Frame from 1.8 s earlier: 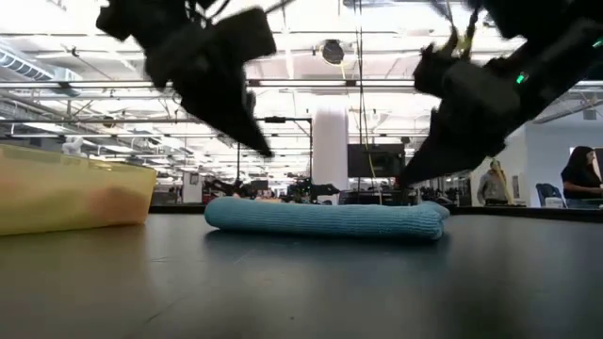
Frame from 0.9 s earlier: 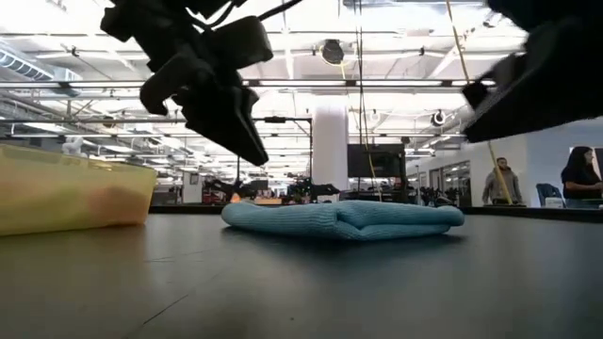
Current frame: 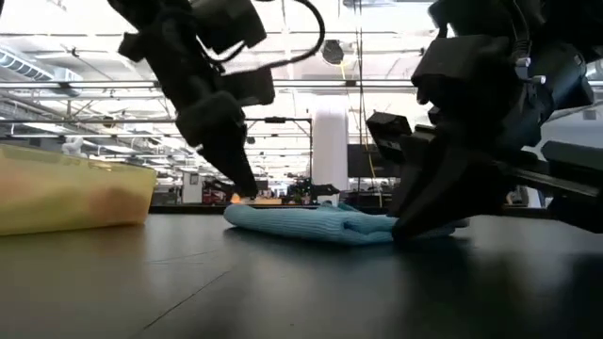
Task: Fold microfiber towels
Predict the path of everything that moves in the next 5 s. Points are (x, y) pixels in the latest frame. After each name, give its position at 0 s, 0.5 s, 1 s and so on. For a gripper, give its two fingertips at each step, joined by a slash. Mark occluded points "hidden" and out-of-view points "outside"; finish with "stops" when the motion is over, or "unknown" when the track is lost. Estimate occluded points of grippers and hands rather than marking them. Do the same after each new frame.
blue microfiber towel: (345, 223) (346, 187) (343, 174) (338, 180) (319, 174) (317, 197) (318, 205) (320, 210) (321, 213) (323, 212) (339, 211)
left gripper: (249, 198)/(256, 195) (249, 208)/(258, 205) (250, 215)/(261, 211) (243, 199)/(252, 195) (222, 203)/(230, 199) (228, 225)/(236, 221) (238, 143)/(245, 136) (242, 163)/(250, 157) (248, 204)/(257, 199) (265, 198)/(273, 194) (259, 202)/(275, 188)
right gripper: (394, 238)/(387, 216) (364, 159)/(358, 144) (337, 130)/(332, 119) (327, 140)/(324, 130) (309, 124)/(304, 115) (295, 174)/(292, 166) (294, 189)/(291, 181) (326, 199)/(322, 193) (354, 207)/(349, 201) (347, 195)/(342, 190) (397, 170)/(374, 158)

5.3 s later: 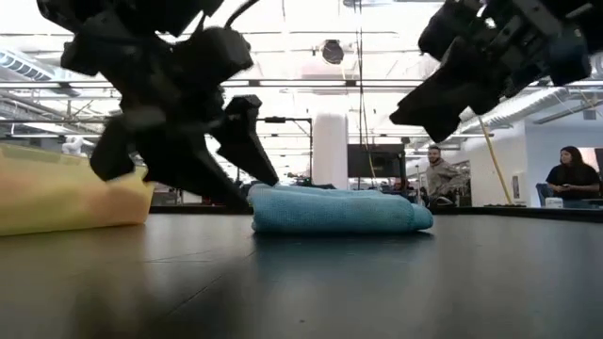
blue microfiber towel: (339, 211) (339, 211) (322, 202) (276, 175) (188, 124) (120, 121) (88, 140) (64, 162) (62, 163) (61, 164) (55, 168)
left gripper: (250, 211)/(277, 184) (274, 233)/(298, 198) (267, 203)/(279, 184) (234, 157)/(238, 149) (161, 86)/(165, 80) (84, 93)/(89, 78) (42, 123)/(49, 109) (8, 153)/(19, 143) (49, 151)/(59, 144) (91, 149)/(100, 144) (86, 148)/(95, 144)
right gripper: (438, 142)/(390, 119) (461, 151)/(420, 106) (466, 143)/(429, 92) (469, 138)/(434, 80) (468, 136)/(433, 74) (473, 136)/(431, 72) (481, 134)/(440, 66) (489, 132)/(452, 59) (487, 129)/(452, 54) (486, 126)/(452, 49) (485, 125)/(452, 48)

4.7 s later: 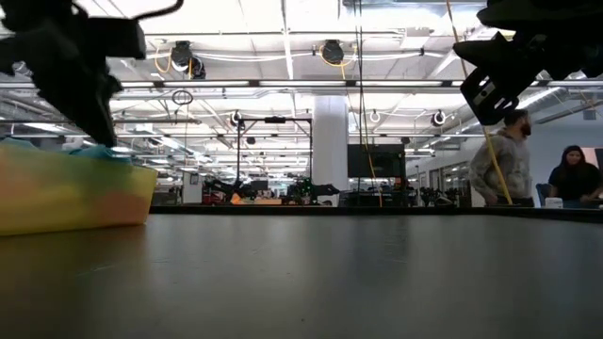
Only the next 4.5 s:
blue microfiber towel: (60, 164) (52, 171) (49, 174) stops
left gripper: (107, 148)/(116, 144) (72, 148)/(82, 145) (70, 155)/(80, 152) (91, 148)/(111, 142) (107, 84)/(161, 68) (98, 103)/(147, 82) (108, 122)/(141, 94) (109, 115)/(138, 89) (109, 116)/(141, 98) (108, 120)/(141, 98)
right gripper: (485, 125)/(452, 47) (485, 125)/(452, 48) (483, 121)/(452, 45) (481, 115)/(455, 47) (477, 114)/(463, 76) (488, 129)/(487, 75) (494, 124)/(497, 69) (496, 114)/(486, 65) (497, 119)/(469, 80) (497, 119)/(470, 79)

